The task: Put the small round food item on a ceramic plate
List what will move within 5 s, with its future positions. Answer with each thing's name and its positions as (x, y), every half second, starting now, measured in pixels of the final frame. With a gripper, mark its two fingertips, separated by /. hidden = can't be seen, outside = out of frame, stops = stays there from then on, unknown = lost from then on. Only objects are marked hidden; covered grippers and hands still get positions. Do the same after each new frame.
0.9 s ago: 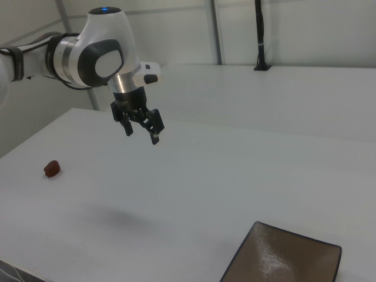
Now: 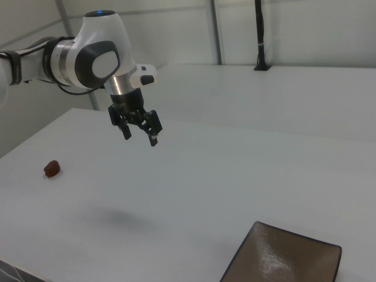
small reddish-brown food item: (52, 169) (52, 169) (52, 169) (52, 169) (52, 169) (52, 169) (52, 169) (51, 165) (51, 160) (97, 161) (142, 161)
gripper: (155, 145)/(131, 139) (155, 145)/(131, 139) (147, 140)/(123, 135) (109, 129)/(86, 125) (67, 141)/(45, 138) (63, 161)/(43, 159) (64, 163)/(45, 161) (57, 169)/(51, 169) (55, 160)/(52, 160) (87, 157)/(85, 157) (143, 161)/(140, 162)

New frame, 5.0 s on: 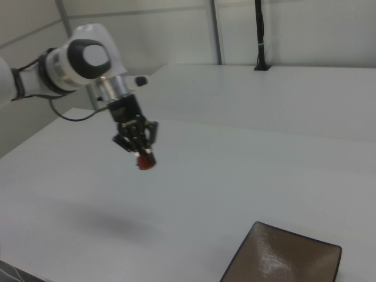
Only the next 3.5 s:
small reddish-brown food item: (146, 161) (191, 201) (237, 241) (275, 274) stops
gripper: (150, 162)/(147, 163) (233, 202)/(229, 203) (267, 235)/(257, 236) (280, 231)/(243, 234) (263, 204)/(229, 203) (210, 175)/(183, 168) (146, 140)/(123, 134) (147, 133)/(125, 126)

